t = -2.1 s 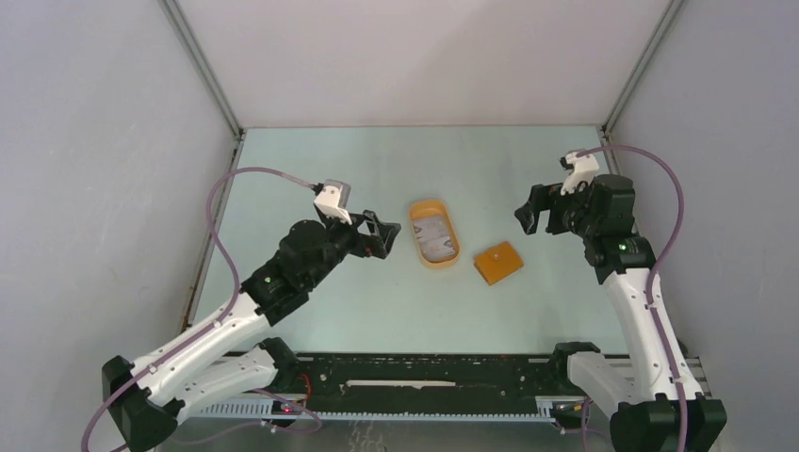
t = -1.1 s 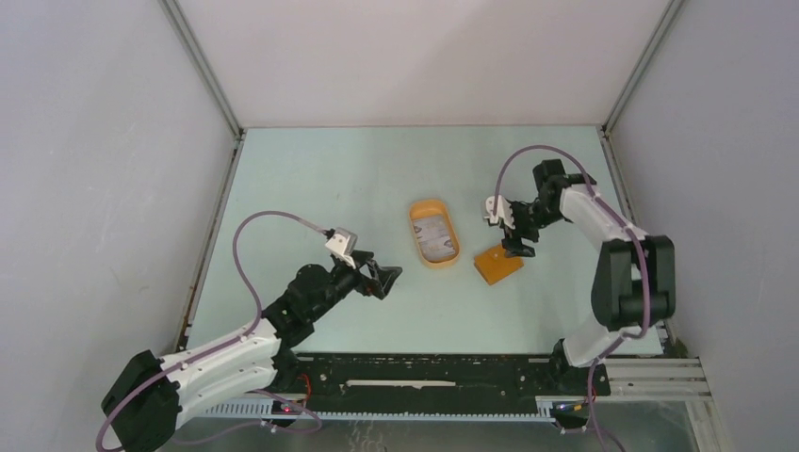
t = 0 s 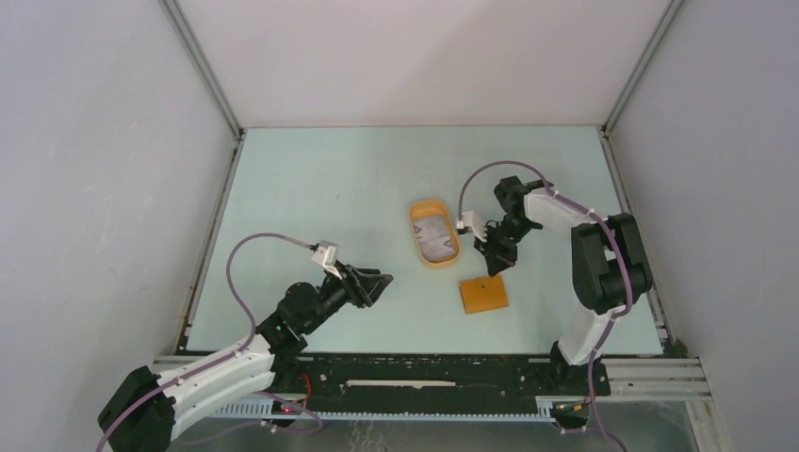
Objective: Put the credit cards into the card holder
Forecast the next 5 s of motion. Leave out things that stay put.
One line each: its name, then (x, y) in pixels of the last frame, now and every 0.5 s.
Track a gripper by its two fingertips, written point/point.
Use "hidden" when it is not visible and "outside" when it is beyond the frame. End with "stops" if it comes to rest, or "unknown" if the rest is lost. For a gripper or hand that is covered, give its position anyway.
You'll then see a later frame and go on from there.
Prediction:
orange card holder: (483, 293) (479, 297) (477, 297) (439, 300) (434, 301) (433, 301) (433, 301) (432, 300) (433, 300) (437, 299) (442, 301)
robot's left gripper: (380, 271)/(391, 275) (390, 278)/(399, 281) (390, 277)/(399, 281) (385, 275)/(393, 278) (379, 280)/(388, 280) (385, 292)/(391, 291) (399, 306)/(405, 304) (413, 304)/(419, 302) (415, 305)/(415, 305) (409, 296)/(420, 298) (397, 291)/(416, 292)
robot's right gripper: (490, 274)/(490, 274) (477, 277)/(480, 271) (511, 295)/(511, 295) (461, 298)/(461, 298) (442, 299)/(443, 278) (430, 304)/(436, 291) (428, 300)/(436, 287) (431, 293)/(431, 292) (432, 288)/(432, 288) (453, 282)/(453, 282) (459, 286)/(459, 286)

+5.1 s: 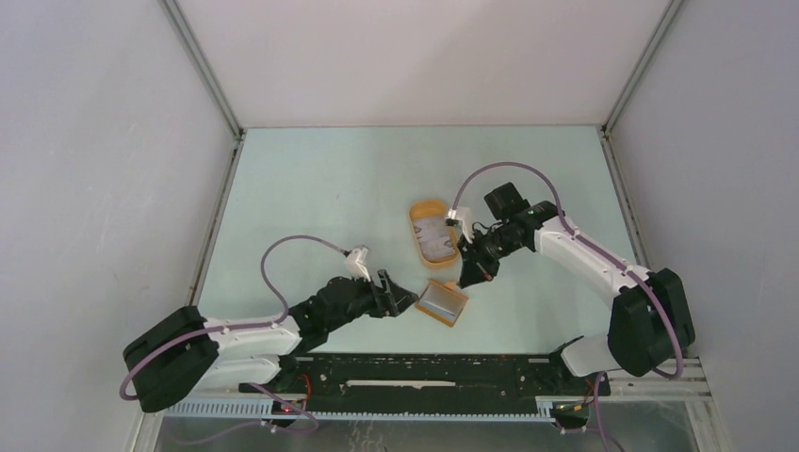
orange card holder: (443, 302) (451, 294) (464, 291) (463, 291) (463, 292) (470, 292) (472, 291) stops
robot's left gripper: (398, 294)/(416, 295) (405, 301)/(422, 302) (420, 284)/(432, 287) (454, 278)/(461, 281) (474, 280)/(479, 282) (472, 274)/(476, 276) (445, 273)/(453, 277) (439, 286)/(451, 287) (441, 292)/(455, 292) (444, 295)/(457, 295) (459, 290)/(470, 292)
robot's right gripper: (461, 284)/(461, 284) (483, 273)/(483, 273) (510, 281)/(511, 280) (508, 268)/(515, 262) (477, 272)/(480, 263) (484, 284)/(484, 284) (494, 289)/(494, 289) (494, 289)/(494, 289) (494, 289)/(494, 289) stops

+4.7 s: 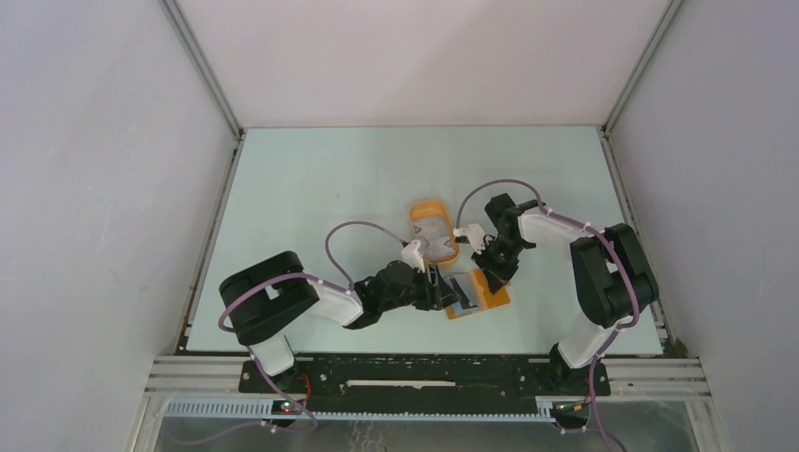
robot's left gripper: (448, 296)/(460, 297) (466, 286)/(477, 288) (455, 283)/(467, 285) (453, 292)/(463, 293) (449, 297)/(460, 298) (453, 300)/(464, 301) (454, 299)/(464, 299) (455, 298)/(466, 298) stops

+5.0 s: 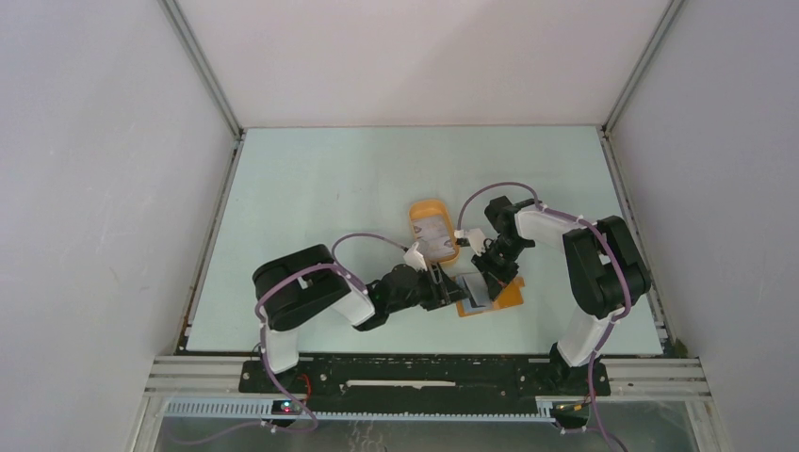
orange card holder: (488, 292) (488, 292) (490, 290) (493, 288) (468, 295) (464, 301) (470, 302) stops
robot's left gripper: (459, 296)/(469, 293) (465, 295)/(473, 291) (473, 290)/(478, 287) (477, 287)/(477, 287) (446, 296)/(446, 296) (447, 297)/(452, 298) (465, 294)/(475, 294) (473, 293)/(481, 294) (445, 298)/(462, 298) (441, 302)/(460, 303) (440, 303)/(459, 304)
robot's right gripper: (492, 298)/(492, 298) (492, 298)/(492, 298) (489, 290)/(489, 290) (493, 284)/(493, 284) (483, 286)/(483, 286) (472, 295)/(472, 295) (473, 295)/(473, 295) (476, 290)/(476, 290) stops

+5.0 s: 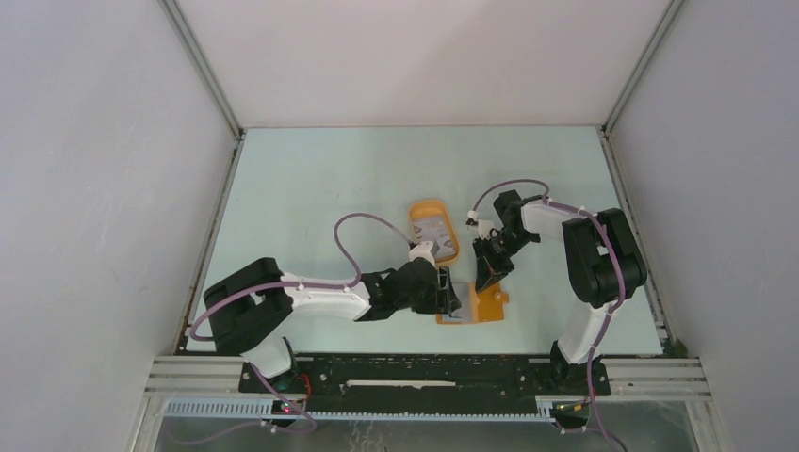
orange card holder: (471, 302) (474, 302) (476, 301) (479, 301) (485, 297) (490, 293) (494, 286) (500, 284) stops
robot's left gripper: (440, 303)/(458, 303) (442, 303)/(459, 304) (446, 304)/(462, 305) (457, 303)/(472, 304) (471, 303)/(485, 302) (476, 295)/(489, 293) (475, 289)/(488, 286) (485, 277)/(498, 275) (499, 276)/(511, 274) (501, 277)/(514, 275) (503, 272)/(516, 269)
robot's right gripper: (478, 290)/(478, 290) (478, 290)/(478, 290) (478, 290)/(478, 290) (478, 290)/(478, 290) (477, 288)/(477, 288) (476, 284)/(476, 284) (492, 260)/(492, 260) (510, 266)/(510, 266) (511, 273)/(511, 273) (530, 253)/(530, 253) (515, 267)/(515, 267)

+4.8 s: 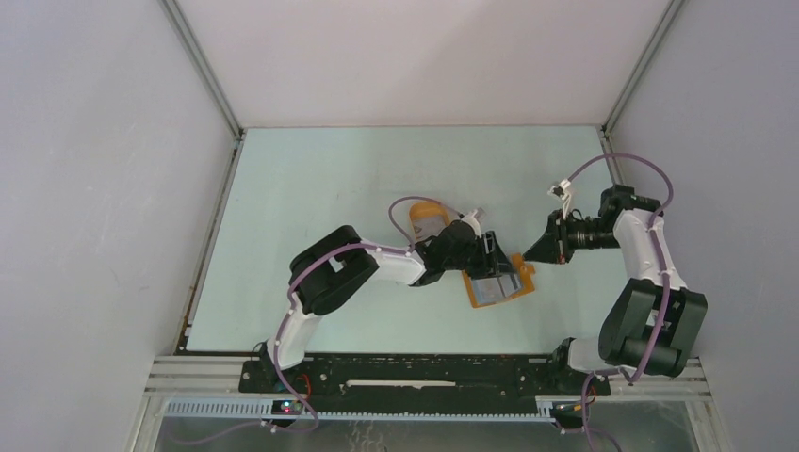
robot's left gripper: (502, 273)/(515, 270) (500, 273)/(514, 270) (481, 253)/(495, 253) (463, 269)/(477, 270) (468, 281)/(482, 281) (476, 283)/(489, 282) (478, 282)/(491, 281) (476, 284)/(490, 282) (483, 280)/(496, 278) (502, 269)/(515, 268) (517, 267)/(531, 265)
robot's right gripper: (523, 256)/(523, 256) (510, 283)/(510, 283) (513, 275)/(513, 275) (508, 275)/(508, 275) (512, 283)/(512, 283) (512, 283)/(512, 283) (512, 283)/(512, 283) (512, 283)/(512, 283) (512, 283)/(512, 283) (516, 279)/(516, 279) (531, 261)/(531, 261)

